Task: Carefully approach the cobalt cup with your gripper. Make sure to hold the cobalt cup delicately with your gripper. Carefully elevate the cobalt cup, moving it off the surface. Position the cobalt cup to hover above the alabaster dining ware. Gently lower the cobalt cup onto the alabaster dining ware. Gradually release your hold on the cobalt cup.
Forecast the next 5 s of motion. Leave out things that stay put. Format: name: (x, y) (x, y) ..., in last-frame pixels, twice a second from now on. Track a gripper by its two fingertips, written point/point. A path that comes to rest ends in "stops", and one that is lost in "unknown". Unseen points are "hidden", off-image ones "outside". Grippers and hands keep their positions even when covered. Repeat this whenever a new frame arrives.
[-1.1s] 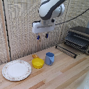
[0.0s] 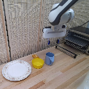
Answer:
blue cup: (50, 59) (50, 59) (50, 59) (50, 59) (50, 59) (49, 58) (45, 55) (41, 51) (35, 49) (25, 54) (18, 59)
gripper: (57, 42)/(50, 43) (58, 49)/(51, 50) (59, 54)/(51, 55) (59, 56)/(52, 57) (57, 58)/(53, 58) (54, 58)/(53, 58) (53, 50)/(53, 50) (49, 45)/(49, 45) (41, 48)/(40, 48) (29, 53)/(29, 53) (22, 58)/(22, 59)

